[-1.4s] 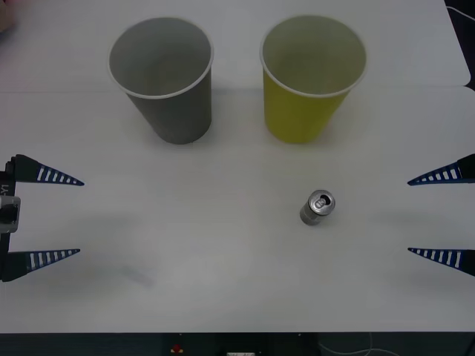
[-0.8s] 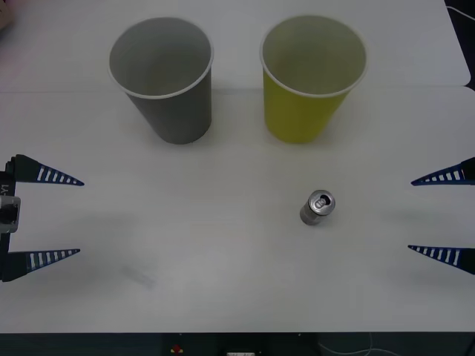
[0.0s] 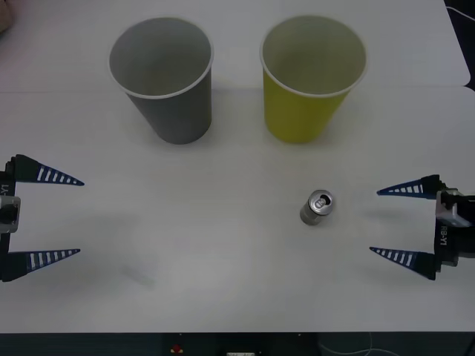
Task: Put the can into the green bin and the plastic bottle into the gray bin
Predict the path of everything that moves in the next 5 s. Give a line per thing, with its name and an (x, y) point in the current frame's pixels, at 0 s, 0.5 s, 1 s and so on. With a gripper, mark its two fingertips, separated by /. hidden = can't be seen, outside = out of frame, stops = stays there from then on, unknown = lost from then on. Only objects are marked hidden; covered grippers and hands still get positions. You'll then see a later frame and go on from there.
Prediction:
small black and silver can: (317, 208) (317, 208) (317, 208) (317, 208) (317, 207) (317, 208) (321, 206) (337, 202) (351, 181) (366, 159) (368, 109)
right gripper: (376, 193)/(370, 248) (355, 190)/(346, 241) (333, 187)/(321, 233) (317, 183)/(302, 226) (308, 191)/(298, 218) (308, 198)/(302, 213) (312, 196)/(307, 211) (326, 193)/(322, 208) (338, 173)/(333, 186) (349, 151)/(344, 162) (350, 103)/(346, 114)

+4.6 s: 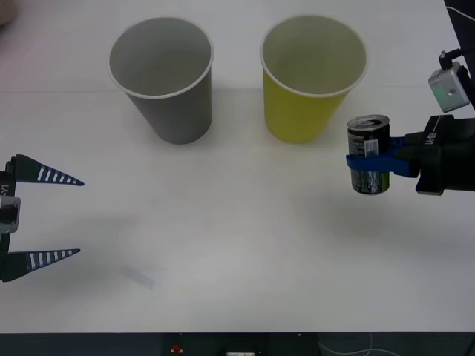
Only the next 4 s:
small black and silver can: (369, 154) (368, 98) (346, 52) (324, 34) (320, 49) (303, 87) (308, 100) stops
right gripper: (352, 147)/(347, 157) (349, 92)/(345, 103) (328, 54)/(324, 60) (308, 35)/(304, 39) (304, 40)/(303, 46) (308, 33)/(298, 54) (348, 36)/(327, 73) (389, 77)/(382, 133) (425, 131)/(431, 200)

